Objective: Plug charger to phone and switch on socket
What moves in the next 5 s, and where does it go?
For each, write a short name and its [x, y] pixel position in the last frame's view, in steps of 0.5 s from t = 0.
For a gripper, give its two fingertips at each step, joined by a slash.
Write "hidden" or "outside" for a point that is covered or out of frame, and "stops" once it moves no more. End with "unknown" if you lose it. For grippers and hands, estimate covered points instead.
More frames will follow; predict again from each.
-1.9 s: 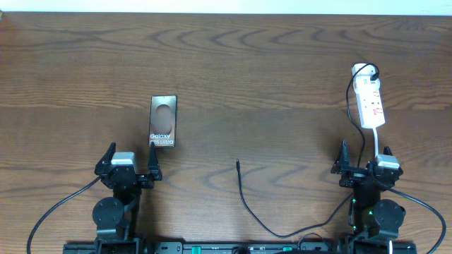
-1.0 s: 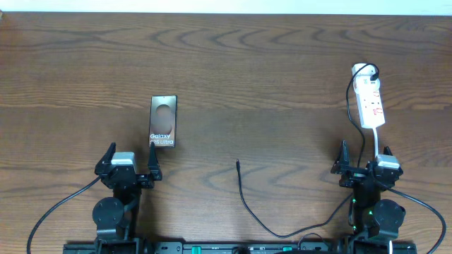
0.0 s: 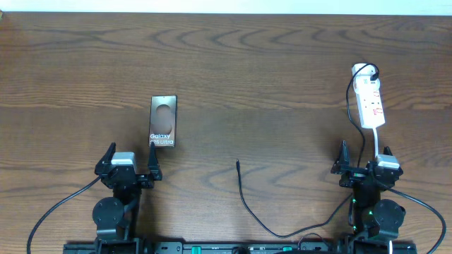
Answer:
robot's left gripper: [116, 144]/[152, 145] [116, 144]/[152, 145] [116, 144]/[152, 145] [108, 136]/[147, 136] [101, 89]/[141, 90] [103, 80]/[142, 81] [106, 85]/[144, 86] [122, 105]/[155, 104] [144, 117]/[174, 119] [151, 127]/[170, 128] [145, 121]/[177, 123]

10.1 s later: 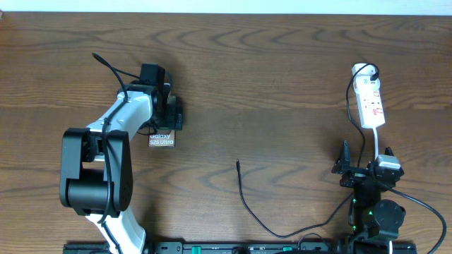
Galaxy smartphone: [163, 121] [163, 121] [163, 121] [163, 121] [163, 121] [163, 121] [163, 121] [163, 121] [163, 121] [164, 117] [168, 108]
robot's left gripper: [149, 122]/[177, 124] [149, 122]/[177, 124] [149, 123]/[177, 124] [150, 123]/[176, 124] [150, 123]/[176, 124] [151, 123]/[176, 124] [152, 123]/[175, 124] [152, 123]/[175, 124] [152, 123]/[175, 124] [151, 122]/[174, 123] [145, 110]/[170, 110]

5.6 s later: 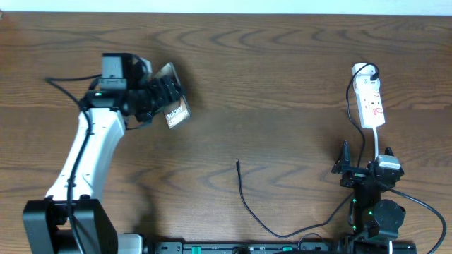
Galaxy smartphone: [172, 96] [162, 80] [158, 73] [158, 73] [158, 73] [158, 73] [158, 73] [157, 72] [156, 71] [157, 78] [166, 88]
robot's left gripper: [162, 103]/[181, 90] [158, 85]/[156, 61] [161, 85]/[155, 57] [161, 85]/[155, 57] [161, 85]/[155, 57] [161, 85]/[155, 57] [161, 85]/[155, 57] [159, 83]/[154, 57] [157, 83]/[153, 57] [153, 91]/[152, 65] [163, 99]/[169, 74]
robot's right gripper: [345, 142]/[385, 149] [345, 142]/[385, 149] [345, 142]/[385, 149] [345, 142]/[385, 149] [345, 142]/[385, 149] [345, 142]/[385, 149] [346, 142]/[385, 149] [338, 143]/[376, 147] [317, 109]/[348, 104] [239, 116]/[243, 95] [226, 100]/[240, 93]

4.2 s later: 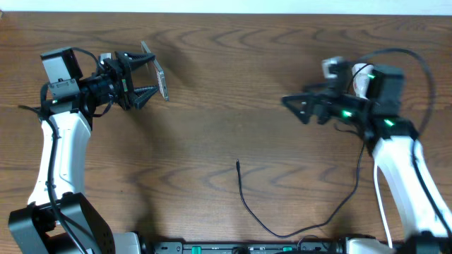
Galaxy smartphone: [155, 71] [157, 83] [172, 91] [178, 97] [184, 102] [190, 105] [196, 107] [201, 107] [202, 105] [213, 93] [229, 69]
robot's left gripper: [156, 83]/[153, 57] [157, 95]/[159, 69] [168, 101]/[176, 77] [167, 106]/[177, 82] [177, 111]/[186, 86] [186, 116]/[192, 90] [191, 117]/[197, 91] [196, 116]/[203, 91] [195, 117]/[203, 90] [188, 113]/[196, 81] [183, 86]/[191, 59]
robot's right gripper: [282, 99]/[300, 89] [229, 113]/[236, 95] [219, 102]/[234, 98] [198, 111]/[211, 104] [189, 108]/[205, 106] [188, 106]/[204, 106] [192, 106]/[201, 106] [195, 105]/[199, 106] [199, 105]/[199, 105] [222, 90]/[222, 90] [234, 69]/[234, 69]

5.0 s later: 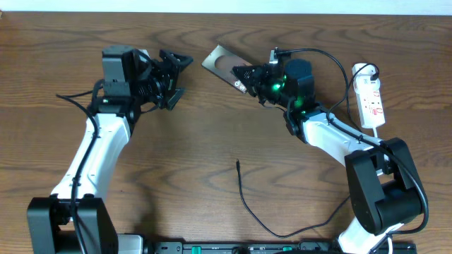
Galaxy smartphone: [229, 69] [219, 69] [209, 68] [200, 73] [196, 76] [194, 77] [194, 77] [193, 76] [192, 75] [186, 75] [157, 80]
robot's left gripper: [183, 86]/[191, 59] [190, 73]/[192, 48] [190, 73]/[191, 48] [192, 75]/[193, 51] [189, 70]/[188, 48] [188, 66]/[188, 52] [188, 61]/[188, 54] [187, 59]/[187, 58] [186, 59]/[186, 57] [184, 58]/[184, 57] [143, 61]/[143, 60]
robot's right gripper: [234, 69]/[234, 69] [225, 69]/[225, 69] [209, 69]/[209, 70] [200, 74]/[200, 75] [199, 76]/[199, 77] [197, 78]/[197, 79] [196, 79]/[196, 79] [195, 78]/[195, 79] [191, 79]/[191, 85] [188, 71]/[190, 97] [194, 70]/[199, 91]

